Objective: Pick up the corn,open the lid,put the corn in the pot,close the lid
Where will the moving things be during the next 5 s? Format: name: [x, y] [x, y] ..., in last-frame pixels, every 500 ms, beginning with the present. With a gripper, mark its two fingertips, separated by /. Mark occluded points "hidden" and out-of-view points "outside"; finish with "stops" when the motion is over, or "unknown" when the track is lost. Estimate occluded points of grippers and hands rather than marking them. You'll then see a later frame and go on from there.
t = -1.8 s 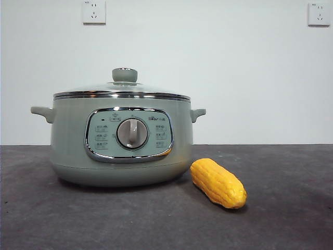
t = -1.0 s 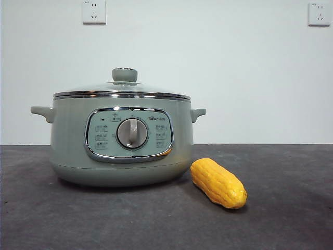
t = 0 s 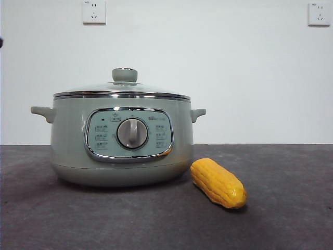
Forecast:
yellow corn cob: [219, 183] [219, 183] [219, 183] [219, 183] [231, 182] [273, 128] [315, 45] [327, 23] [323, 19] [323, 19] [321, 17]
glass pot lid with green knob: [122, 88] [122, 88] [122, 88] [122, 88] [122, 88] [122, 88] [122, 88] [122, 88] [122, 88] [122, 88] [119, 74]
left gripper: [1, 46]/[2, 40] [15, 19]/[17, 14] [21, 18]/[24, 13] [21, 19]/[24, 13] [20, 23]/[23, 17] [32, 30]/[36, 26] [69, 39]/[87, 31] [102, 65]/[136, 54] [110, 80]/[145, 71] [119, 80]/[142, 80] [117, 61]/[138, 64]
right gripper: outside [314, 28]/[328, 45] [239, 71]/[295, 103] [210, 144]/[267, 158] [210, 189]/[253, 187] [260, 142]/[284, 137] [296, 78]/[317, 79] outside outside outside outside

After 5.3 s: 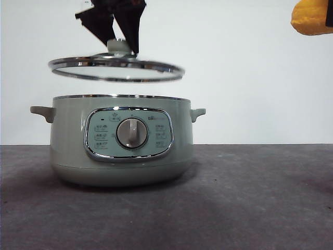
yellow corn cob: [321, 16] [254, 41] [141, 64] hidden hidden hidden hidden hidden hidden hidden hidden
glass pot lid with green knob: [117, 65] [77, 39] [26, 20] [11, 16] [12, 15] [28, 13] [68, 10] [106, 44] [119, 64] [122, 75] [122, 87]
left gripper: [114, 51]/[136, 54] [76, 25]/[98, 29] outside outside outside outside outside [103, 27]/[126, 30] [115, 51]/[139, 56] [119, 63]/[142, 67] [120, 77]/[141, 81]
right gripper: [328, 27]/[332, 32] [227, 48]/[250, 62] [125, 70]/[150, 71] [106, 120]/[129, 120] [97, 128]/[139, 134] [117, 31]/[148, 37] outside outside outside outside outside

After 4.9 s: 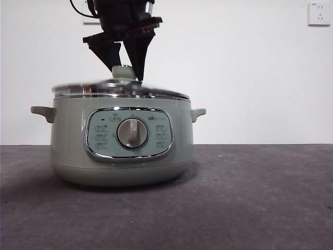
left gripper: [120, 77]/[141, 81] [121, 78]/[143, 81] [121, 79]/[142, 82] [112, 82]/[147, 76] outside outside outside outside outside outside outside

